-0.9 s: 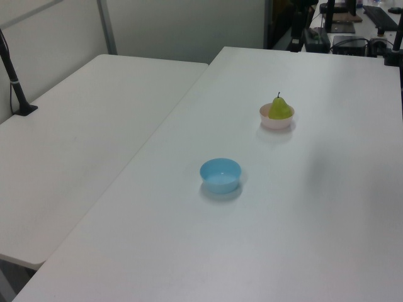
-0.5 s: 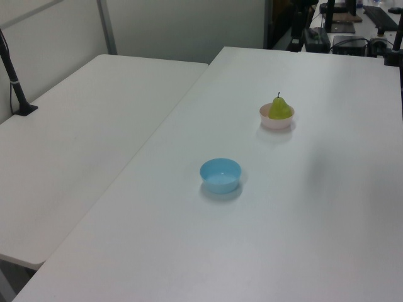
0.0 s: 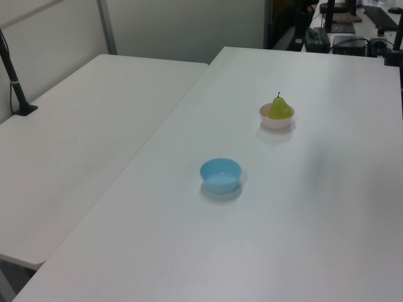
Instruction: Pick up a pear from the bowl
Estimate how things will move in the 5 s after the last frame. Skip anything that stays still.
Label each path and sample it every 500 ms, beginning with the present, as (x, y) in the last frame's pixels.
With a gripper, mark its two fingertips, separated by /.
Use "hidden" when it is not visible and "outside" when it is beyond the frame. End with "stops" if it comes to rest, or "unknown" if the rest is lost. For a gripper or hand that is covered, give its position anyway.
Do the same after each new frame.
green pear: (280, 110) (280, 110) (280, 110) (280, 110) (279, 108) (277, 100) (277, 86) (279, 66) (286, 55) (290, 55) (292, 66)
gripper: (298, 43)/(297, 52) (298, 47)/(300, 59) (288, 80)/(285, 93) (284, 96)/(279, 108) (281, 106)/(278, 115) (279, 104)/(276, 112) (278, 81)/(274, 88) (281, 57)/(277, 63) (288, 51)/(285, 58) (292, 49)/(289, 55) (294, 62)/(291, 68)

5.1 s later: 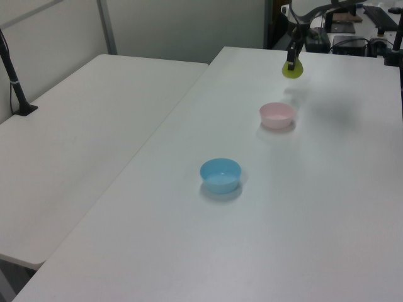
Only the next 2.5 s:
green pear: (292, 68) (292, 79) (292, 83) stops
gripper: (294, 64)/(291, 70) (294, 75)/(291, 81) (294, 77)/(291, 84) (290, 58)/(285, 68) (288, 36)/(282, 46) (294, 30)/(288, 40)

